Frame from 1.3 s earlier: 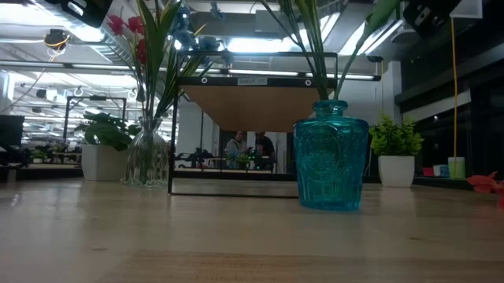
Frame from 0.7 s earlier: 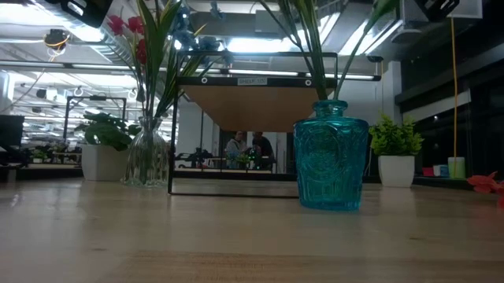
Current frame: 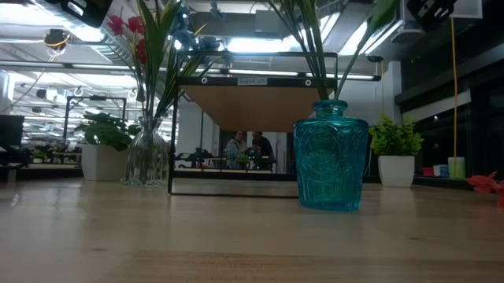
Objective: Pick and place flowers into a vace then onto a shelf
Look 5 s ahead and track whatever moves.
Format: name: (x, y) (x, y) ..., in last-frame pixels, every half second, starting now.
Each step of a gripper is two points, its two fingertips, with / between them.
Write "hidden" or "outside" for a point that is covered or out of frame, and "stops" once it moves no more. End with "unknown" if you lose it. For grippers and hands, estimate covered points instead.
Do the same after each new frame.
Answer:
robot's right gripper: outside outside outside/(432, 6) (469, 37)/(469, 37) outside outside outside outside outside outside outside

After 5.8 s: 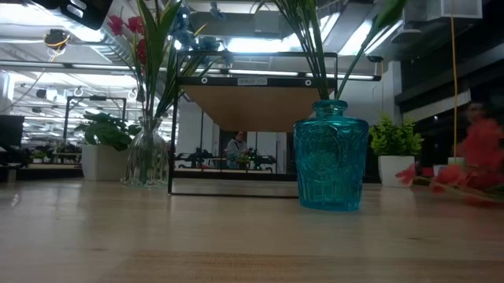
red flower bunch with green stems: (474, 170) (479, 156) (465, 55) (425, 20) hidden hidden hidden hidden hidden hidden hidden

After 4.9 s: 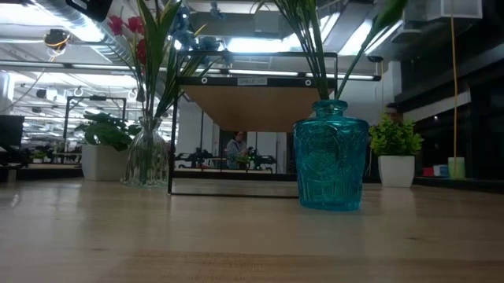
red flower bunch with green stems: hidden hidden hidden (326, 35) (321, 47) (319, 53) (321, 55) (323, 57) (324, 58) (328, 59) (332, 59)
flower stem with broad green leaves: (357, 58) (351, 58) (346, 57) (341, 57) (339, 57) (340, 57) (342, 58) (343, 59) (345, 61) stops
robot's right gripper: outside outside outside outside outside outside outside outside outside outside/(325, 1) outside

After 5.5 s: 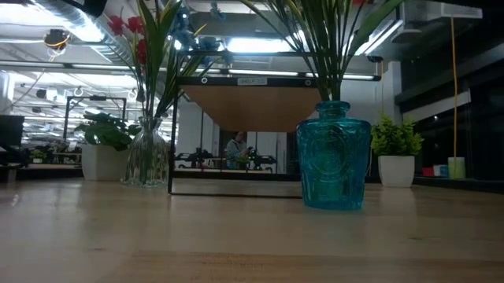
robot's left gripper: outside outside outside outside (73, 2)/(73, 2) (91, 23)/(91, 23) (107, 33)/(107, 33) (116, 41)/(116, 41) (123, 49)/(123, 49) stops
robot's right gripper: outside outside outside outside outside outside outside outside (461, 2)/(461, 2) (461, 12)/(461, 12) (463, 10)/(459, 13)

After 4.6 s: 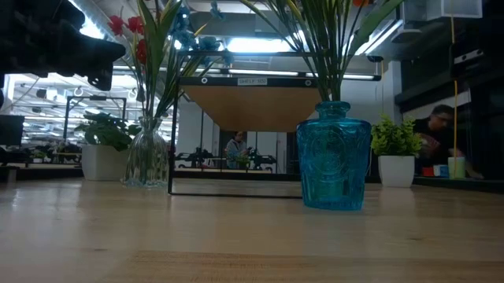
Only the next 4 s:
robot's right gripper: (461, 12)/(460, 12) (463, 10)/(459, 13) (462, 11)/(459, 12) (446, 28)/(443, 29) (424, 40)/(422, 41) stops

